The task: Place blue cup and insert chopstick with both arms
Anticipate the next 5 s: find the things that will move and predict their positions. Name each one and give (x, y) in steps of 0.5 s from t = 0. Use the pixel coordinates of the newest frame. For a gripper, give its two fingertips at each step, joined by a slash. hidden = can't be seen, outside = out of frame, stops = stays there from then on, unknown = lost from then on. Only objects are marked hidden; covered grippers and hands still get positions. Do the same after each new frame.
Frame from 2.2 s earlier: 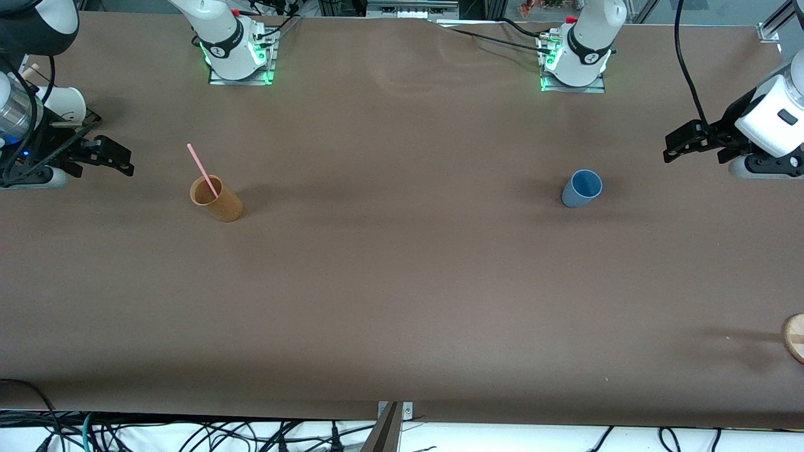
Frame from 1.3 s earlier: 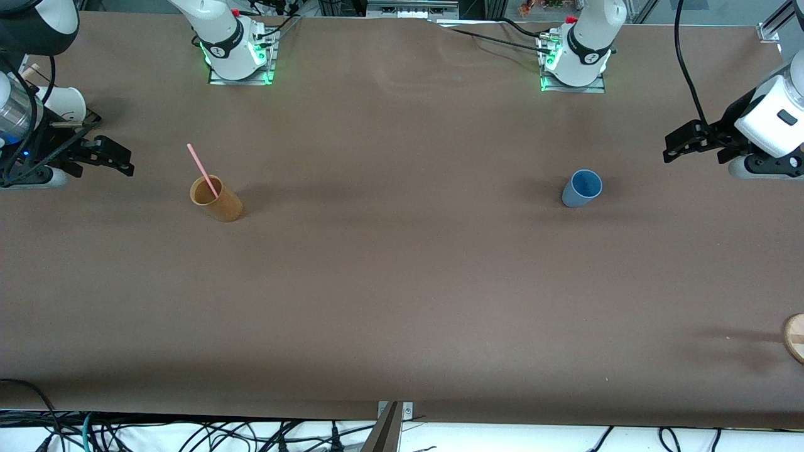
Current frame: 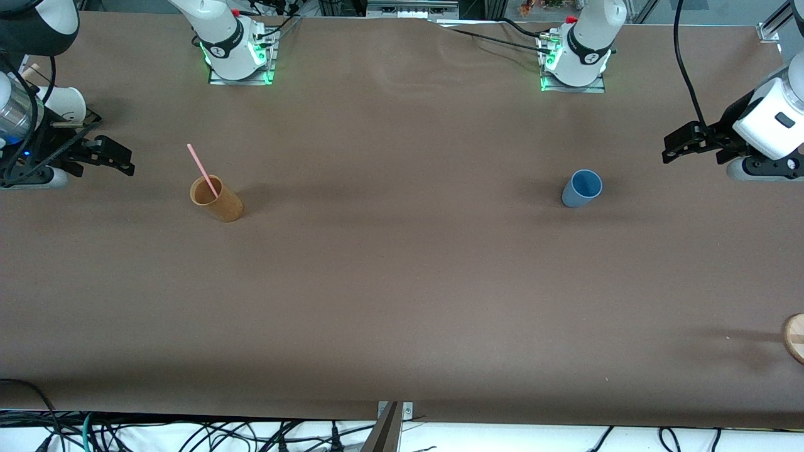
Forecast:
blue cup: (582, 188) (582, 188) (582, 188) (582, 188) (582, 188) (582, 188) (582, 188) (582, 188) (582, 188) (582, 186) (556, 188)
robot's left gripper: (666, 158)/(715, 159) (663, 159)/(713, 160) (661, 161)/(710, 162) (652, 169)/(699, 170) (620, 193)/(661, 197) (601, 178)/(637, 184) (593, 178)/(627, 183) (587, 178)/(620, 183) (588, 184)/(613, 186) (596, 186)/(598, 186) (577, 190)/(579, 190)

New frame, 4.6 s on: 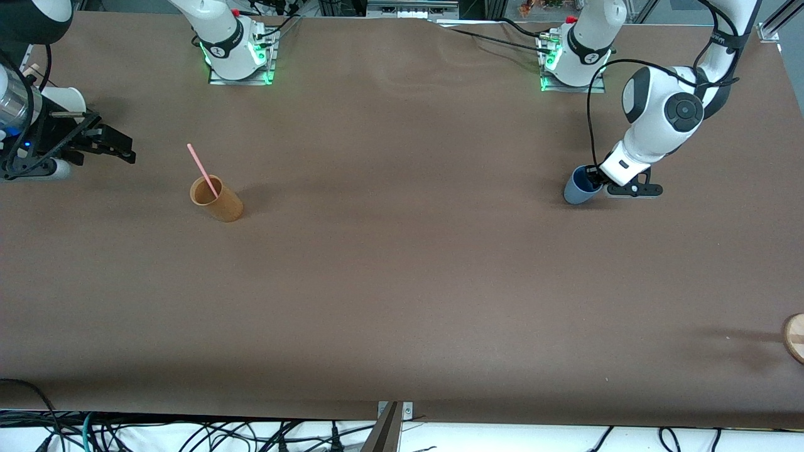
blue cup: (582, 185) (548, 189) (455, 192) (404, 204) (366, 215) stops
robot's left gripper: (595, 185)/(597, 185) (566, 190)/(568, 190) (471, 189)/(473, 189) (397, 201)/(399, 201) (379, 209)/(381, 209) (368, 213)/(385, 207) (376, 215)/(413, 208) (434, 228)/(476, 225) (549, 222)/(595, 224) (629, 201)/(675, 199) (677, 171)/(722, 169)
robot's right gripper: (84, 160)/(131, 159) (83, 160)/(130, 159) (79, 161)/(127, 159) (77, 165)/(126, 163) (77, 165)/(126, 164) (77, 165)/(126, 164) (81, 158)/(129, 157) (121, 159)/(163, 158) (164, 168)/(200, 166) (187, 166)/(215, 164) (201, 165)/(204, 165)

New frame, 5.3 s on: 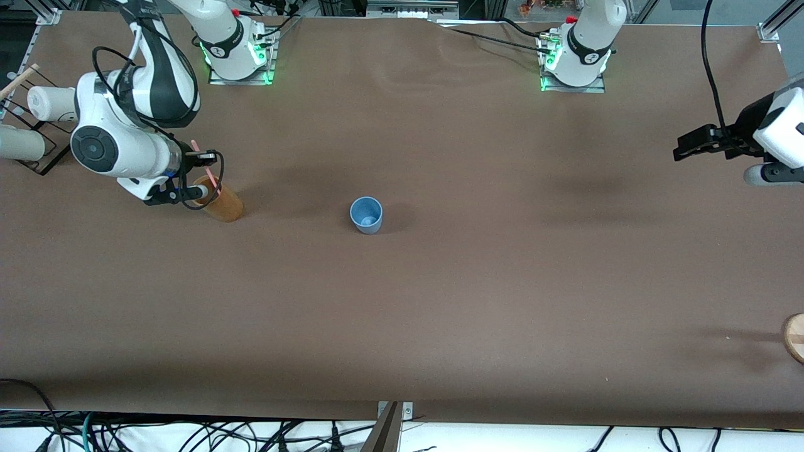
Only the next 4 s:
pink chopstick: (211, 177) (232, 155) (284, 134) (341, 165) (362, 185) (367, 191) stops
robot's right gripper: (203, 163)/(206, 162) (194, 137)/(198, 136) (274, 115)/(278, 115) (338, 146)/(342, 146) (355, 163)/(359, 163) (337, 168)/(365, 172) (269, 183)/(312, 187) (170, 177)/(218, 176) (138, 174)/(184, 172)

